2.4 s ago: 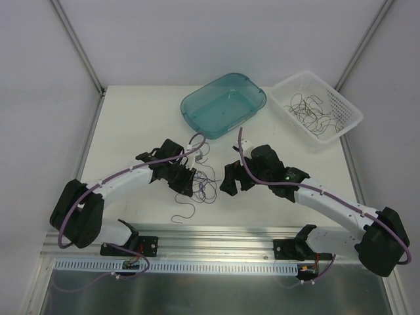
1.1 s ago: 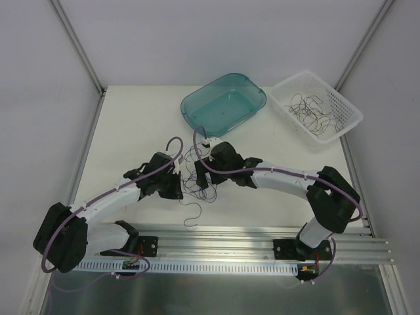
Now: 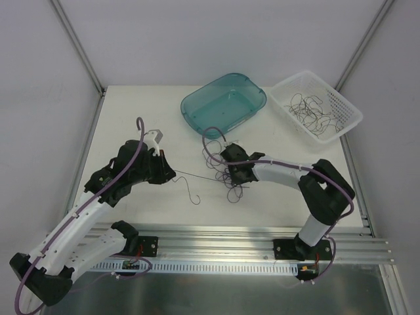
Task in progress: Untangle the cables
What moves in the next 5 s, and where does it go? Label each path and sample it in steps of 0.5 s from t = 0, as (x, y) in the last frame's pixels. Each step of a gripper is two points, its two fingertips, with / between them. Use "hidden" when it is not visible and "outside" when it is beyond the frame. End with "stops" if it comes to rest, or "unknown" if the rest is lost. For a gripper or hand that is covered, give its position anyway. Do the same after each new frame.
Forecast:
thin dark cable: (207, 185) (205, 169) (163, 161) (141, 153) (163, 129) (187, 94) (208, 84) (215, 106) (213, 114) stops
thin dark cable: (219, 163) (258, 165) (265, 167) (267, 169) (267, 169) (267, 169) (267, 169) (267, 169) (267, 169) (261, 169) (254, 170)
thin dark cable: (230, 184) (263, 182) (269, 184) (270, 187) (269, 189) (269, 189) (269, 189) (269, 189) (269, 189) (253, 186) (241, 183)
coiled thin dark cable: (232, 186) (263, 184) (270, 186) (271, 190) (270, 192) (270, 192) (270, 192) (270, 192) (270, 192) (252, 188) (239, 185)
robot's left gripper: (174, 173)/(175, 173) (154, 155)/(155, 155) (120, 141)/(121, 141) (119, 140)/(119, 140) (140, 96)/(141, 96) (171, 54)/(172, 54) (190, 50)/(191, 49) (201, 84)/(215, 83) (200, 126)/(219, 130) (184, 172)/(202, 174) (184, 172)/(202, 173)
robot's right gripper: (237, 180)/(238, 180) (276, 179)/(277, 180) (282, 184)/(283, 184) (275, 182)/(282, 184) (268, 167)/(289, 168) (267, 174)/(287, 172) (266, 176)/(285, 175) (266, 178)/(286, 177) (269, 181)/(290, 184) (247, 193)/(267, 193) (220, 181)/(240, 177)

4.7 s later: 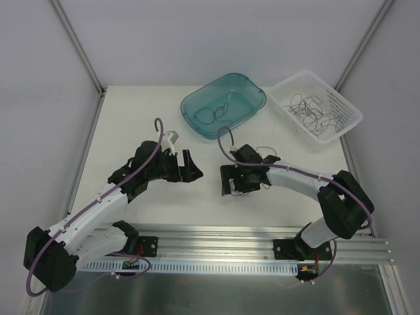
thin dark cable: (257, 168) (252, 171) (247, 172) (248, 169) (256, 154) (257, 156) (258, 157) (257, 158) (249, 163) (241, 167) (240, 164)
coiled thin dark cable: (241, 186) (237, 185) (235, 184) (236, 183) (239, 182) (245, 184) (247, 186) (247, 186) (240, 187) (233, 188) (232, 188)
robot's left gripper: (184, 172)/(202, 173) (187, 174)/(205, 174) (207, 177)/(227, 179) (205, 182)/(225, 185) (203, 182)/(223, 186) (211, 168)/(228, 180) (239, 166)/(253, 180) (248, 162)/(255, 167) (246, 165)/(246, 165) (237, 161)/(238, 161) (239, 158)/(239, 158)
robot's right gripper: (223, 193)/(243, 191) (243, 170)/(264, 169) (257, 174)/(266, 174) (261, 171)/(261, 171) (272, 140)/(272, 140) (267, 134)/(267, 134) (257, 137)/(257, 137) (255, 142)/(255, 142) (255, 153)/(265, 152) (250, 174)/(263, 176) (238, 179)/(248, 184)

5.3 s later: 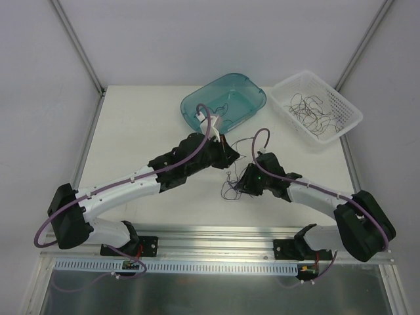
thin dark cable: (240, 162) (205, 131) (182, 121) (184, 112) (204, 95) (214, 101) (223, 107) (228, 110) stops
thin dark cable: (235, 186) (236, 181) (237, 179) (238, 179) (240, 179) (240, 179) (240, 179) (240, 179) (239, 179) (237, 184) (232, 177)
coiled thin dark cable: (231, 188) (224, 176) (219, 173) (218, 175) stops
robot's left gripper: (238, 154)/(239, 154) (203, 119)/(204, 119) (166, 104)/(166, 104) (178, 97)/(178, 97) (204, 67)/(205, 67) (212, 82)/(229, 85) (197, 111)/(218, 117) (188, 182)/(208, 184) (181, 185)/(201, 183) (179, 189)/(199, 186) (184, 183)/(204, 181)
robot's right gripper: (235, 187)/(239, 189) (250, 187)/(250, 187) (269, 187)/(269, 187) (263, 178)/(277, 182) (265, 179)/(283, 179) (267, 184)/(285, 183) (264, 184)/(283, 183) (246, 192)/(260, 187) (231, 189)/(239, 184) (231, 191)/(231, 191) (232, 171)/(232, 171)

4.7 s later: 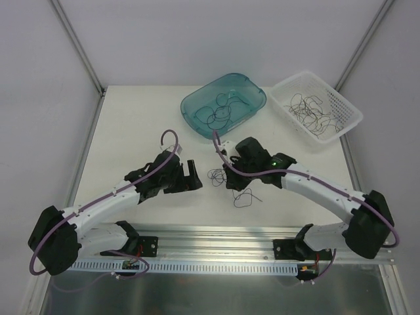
thin dark cable: (236, 186) (232, 176) (233, 176) (233, 173) (235, 163) (252, 146) (273, 132) (279, 152) (237, 174) (231, 180) (230, 163)
coiled thin dark cable: (218, 177) (219, 181) (217, 186) (216, 189) (214, 188) (207, 190) (195, 196) (187, 195) stops
robot's left gripper: (182, 187)/(201, 185) (187, 181)/(206, 181) (203, 176)/(217, 182) (218, 177)/(228, 180) (214, 184)/(216, 184) (205, 186)/(208, 186) (190, 186)/(198, 186) (185, 172)/(204, 176) (202, 156)/(217, 174) (219, 161)/(222, 165) (220, 139)/(221, 140)
robot's right gripper: (227, 186)/(227, 186) (232, 167)/(232, 167) (228, 164)/(228, 164) (225, 161)/(225, 161) (245, 137)/(245, 137) (273, 120)/(273, 120) (302, 106)/(302, 106) (263, 125)/(263, 125) (236, 155)/(236, 155) (231, 161)/(231, 161) (234, 177)/(242, 166)

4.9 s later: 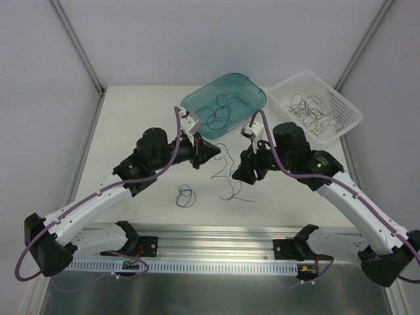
thin dark cable: (232, 173) (221, 120) (225, 73) (225, 95) (227, 103) stops
coiled thin dark cable: (186, 196) (186, 196) (186, 196) (186, 196) (186, 196) (186, 196) (186, 196) (187, 197) (194, 190) (205, 124) (208, 104)
robot's left gripper: (220, 148)/(220, 149) (219, 92)/(219, 93) (215, 33)/(215, 33) (211, 70)/(223, 73) (187, 94)/(207, 97) (172, 171)/(193, 172) (171, 186)/(190, 186) (181, 193)/(190, 194) (188, 187)/(189, 187) (200, 122)/(201, 122) (200, 88)/(219, 87)
robot's right gripper: (233, 175)/(239, 167) (246, 185)/(261, 168) (255, 191)/(272, 176) (254, 193)/(272, 179) (249, 192)/(266, 179) (244, 190)/(261, 179) (242, 194)/(258, 183) (242, 197)/(259, 185) (242, 197)/(258, 185) (249, 194)/(267, 182) (255, 191)/(274, 180)

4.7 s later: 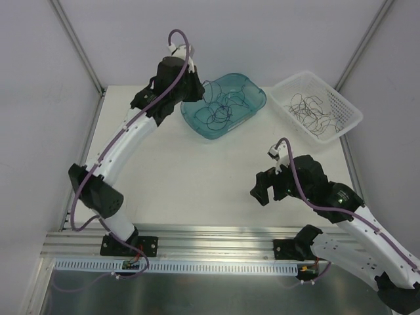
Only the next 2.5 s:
coiled thin dark cable: (211, 92) (206, 114) stops
robot's left gripper: (204, 90)/(205, 90) (191, 92)/(214, 91) (148, 133)/(173, 133) (108, 177)/(132, 175) (98, 188)/(121, 182) (96, 189)/(119, 182)
robot's right gripper: (252, 191)/(270, 180) (257, 191)/(277, 181) (276, 182)/(301, 177) (311, 182)/(340, 186) (338, 192)/(364, 198) (333, 193)/(359, 197)

